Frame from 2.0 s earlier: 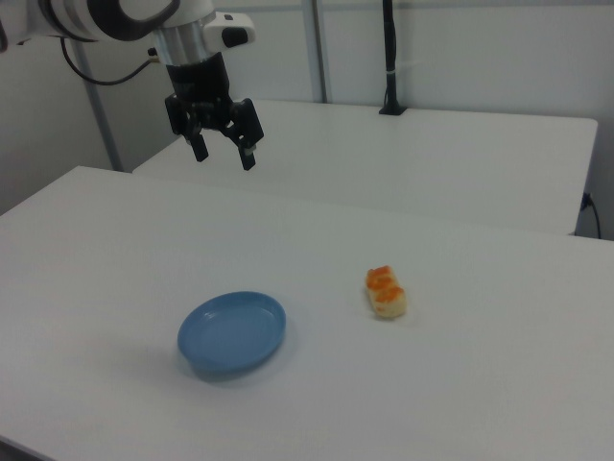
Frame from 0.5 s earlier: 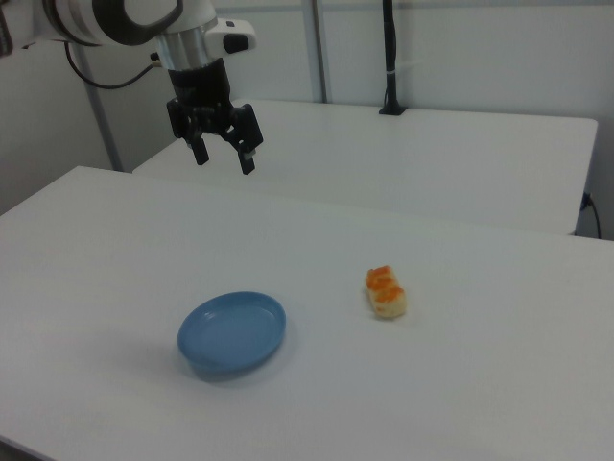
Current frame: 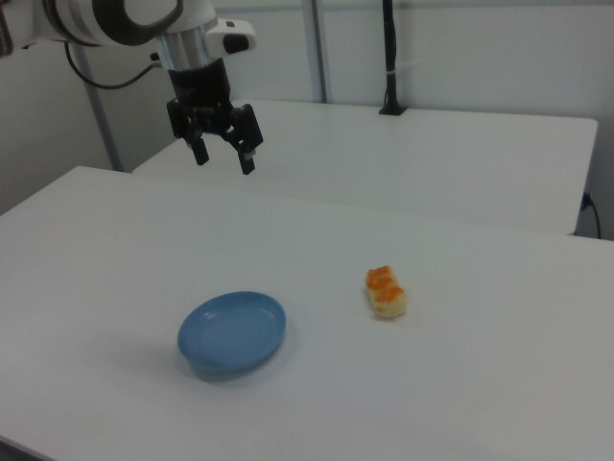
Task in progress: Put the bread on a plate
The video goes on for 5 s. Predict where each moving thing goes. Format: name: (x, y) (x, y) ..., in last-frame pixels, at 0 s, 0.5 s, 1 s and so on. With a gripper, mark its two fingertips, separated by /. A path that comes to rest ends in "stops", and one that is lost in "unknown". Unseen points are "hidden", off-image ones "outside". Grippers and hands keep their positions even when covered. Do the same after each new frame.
gripper: (250, 172)/(208, 165) (250, 173)/(209, 166) (251, 173)/(209, 166) (251, 173)/(209, 166) (264, 172)/(222, 165) (330, 191)/(279, 191) (384, 214)/(331, 225) (407, 239)/(356, 250) (409, 267)/(360, 278) (400, 264)/(355, 276) (405, 277)/(360, 288)

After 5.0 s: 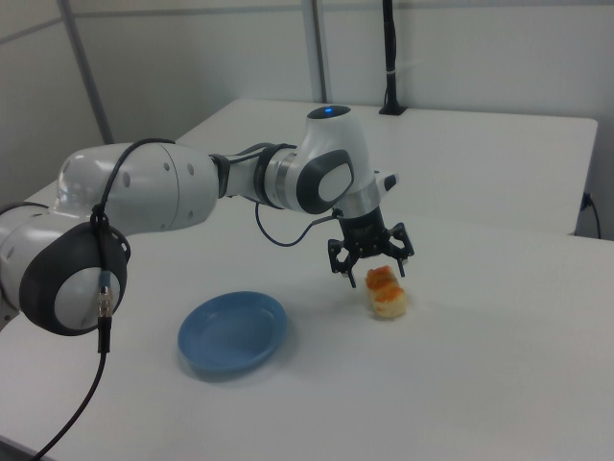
bread roll with orange top: (386, 292) (386, 292) (386, 292) (371, 283) (323, 251) (275, 220) (234, 207) (210, 244) (217, 278) (229, 311) (236, 329)
gripper: (405, 277)/(360, 287) (408, 283)/(366, 292) (401, 290)/(376, 295) (395, 293)/(384, 295) (391, 259)/(380, 262) (320, 216)/(308, 217) (237, 201)/(226, 200) (215, 243)/(205, 242) (231, 295)/(221, 293) (243, 323)/(233, 322) (256, 321)/(222, 315)

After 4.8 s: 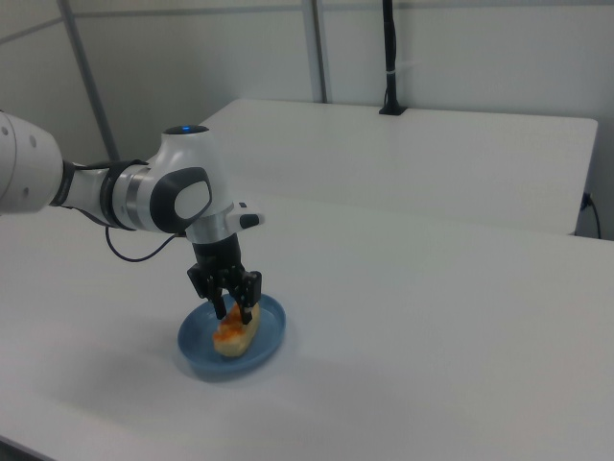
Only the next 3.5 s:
gripper: (249, 323)/(228, 319) (257, 307)/(219, 301) (262, 187)/(224, 178) (259, 164)/(221, 155) (247, 159)/(208, 151) (249, 147)/(210, 139) (261, 151)/(222, 142) (260, 157)/(221, 147)

